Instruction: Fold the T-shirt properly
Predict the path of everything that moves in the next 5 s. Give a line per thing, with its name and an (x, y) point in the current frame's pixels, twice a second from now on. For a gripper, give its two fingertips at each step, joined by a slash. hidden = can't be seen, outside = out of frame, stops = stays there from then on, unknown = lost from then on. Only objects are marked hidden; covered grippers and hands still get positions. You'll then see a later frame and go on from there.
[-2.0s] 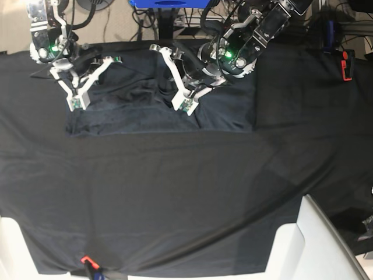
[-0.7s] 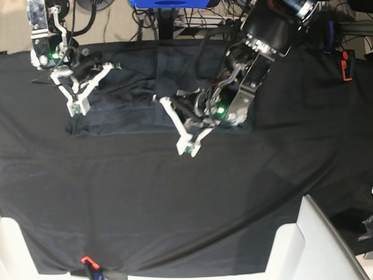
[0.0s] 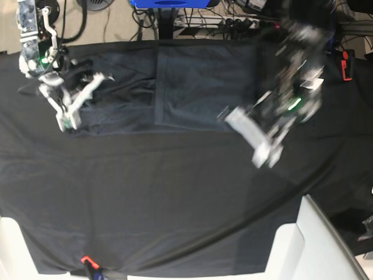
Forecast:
dark navy T-shirt: (163, 90) (163, 90) (163, 90) (164, 90) (168, 90) (169, 90) (171, 90) (173, 89) (181, 89) (194, 88) (200, 88)
robot's left gripper: (242, 130)/(242, 130) (321, 75)/(321, 75) (323, 67)/(323, 67) (311, 66)/(311, 66) (311, 66)/(311, 66) (316, 67)/(315, 67) (316, 67)/(316, 67) (316, 67)/(316, 67) (338, 44)/(338, 44) (336, 42)/(336, 42) (332, 44)/(332, 44)
robot's right gripper: (96, 106)/(91, 107) (90, 127)/(66, 123) (73, 108)/(54, 103) (114, 99)/(94, 98) (123, 99)/(106, 98) (119, 100)/(109, 99) (116, 96)/(112, 95) (114, 95)/(113, 94) (130, 96)/(129, 96) (173, 90)/(172, 90) (194, 97)/(193, 97)

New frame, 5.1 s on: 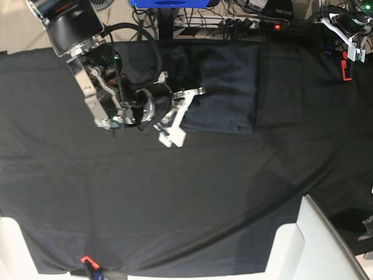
robot's left gripper: (332, 44)/(332, 44) (332, 43)/(332, 43) (332, 43)/(332, 43) (328, 49)/(328, 49) (329, 55)/(329, 55) (327, 57)/(327, 57) (328, 56)/(328, 56) (332, 58)/(332, 58) (334, 62)/(334, 61) (337, 56)/(337, 56) (336, 59)/(336, 59)
robot's right gripper: (197, 96)/(195, 96) (192, 99)/(190, 99) (205, 98)/(187, 97) (232, 81)/(214, 86) (245, 81)/(226, 86) (256, 70)/(238, 79) (270, 70)/(254, 83) (215, 125)/(194, 130) (227, 128)/(209, 139) (227, 122)/(211, 134) (215, 124)/(207, 130)

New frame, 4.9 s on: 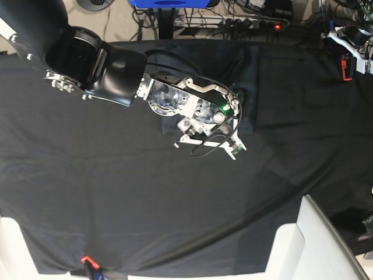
robot's left gripper: (337, 60)/(337, 60) (335, 57)/(335, 57) (337, 57)/(337, 57) (337, 58)/(337, 58) (337, 58)/(337, 58) (338, 57)/(338, 57) (334, 67)/(334, 67) stops
robot's right gripper: (218, 121)/(204, 132) (213, 126)/(212, 127) (230, 126)/(230, 126) (250, 130)/(249, 130) (258, 135)/(256, 135) (270, 122)/(256, 133) (223, 73)/(223, 73) (194, 75)/(193, 75) (197, 106)/(196, 106) (162, 125)/(162, 125) (161, 125)/(160, 125)

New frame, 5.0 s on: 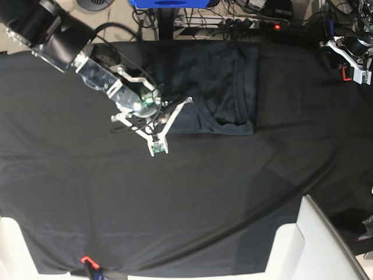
robot's left gripper: (335, 68)/(335, 68) (334, 66)/(334, 66) (325, 71)/(325, 71) (322, 85)/(322, 85) (312, 107)/(293, 106) (271, 99)/(247, 96) (252, 96)/(228, 94) (236, 92)/(233, 92) (236, 92)/(233, 92) (238, 91)/(235, 89) (227, 100)/(225, 96)
robot's right gripper: (161, 125)/(160, 125) (156, 81)/(156, 81) (162, 65)/(161, 65) (163, 68)/(162, 68) (116, 89)/(115, 89) (113, 85)/(112, 84) (114, 83)/(113, 83) (113, 79)/(112, 79) stops

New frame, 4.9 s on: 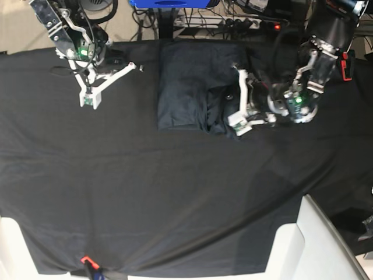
dark navy T-shirt: (203, 86) (203, 89) (197, 94) (186, 98) (182, 100) (177, 100) (176, 101) (177, 103) (177, 107) (177, 110) (177, 112)
robot's left gripper: (228, 99)/(225, 96) (238, 108)/(237, 104) (210, 125)/(209, 121) (190, 134)/(191, 130) (184, 131)/(185, 127) (168, 137)/(169, 133) (166, 130)/(167, 126) (170, 134)/(172, 130) (165, 161)/(176, 133) (164, 175)/(177, 142) (211, 184)/(210, 183)
robot's right gripper: (113, 79)/(112, 79) (112, 79)/(111, 79) (105, 87)/(104, 86) (79, 99)/(78, 98) (59, 89)/(58, 88) (65, 84)/(65, 83) (59, 78)/(58, 77) (59, 79)/(58, 79) (60, 79)/(59, 78) (60, 79)/(59, 78) (95, 100)/(94, 100)

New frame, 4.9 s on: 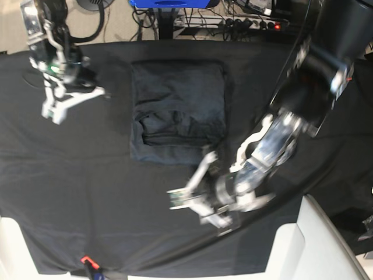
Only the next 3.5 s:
robot's left gripper: (192, 206)/(189, 185) (238, 122)/(238, 121) (221, 127)/(221, 127) (213, 132)/(213, 132) (210, 148)/(209, 148) (205, 182)/(205, 181) (255, 66)/(255, 66) outside
robot's right gripper: (82, 95)/(81, 94) (141, 125)/(140, 125) (151, 134)/(150, 134) (141, 143)/(140, 143) (129, 151)/(129, 151) (119, 169)/(118, 169) (87, 106)/(85, 106) (82, 17)/(81, 17)

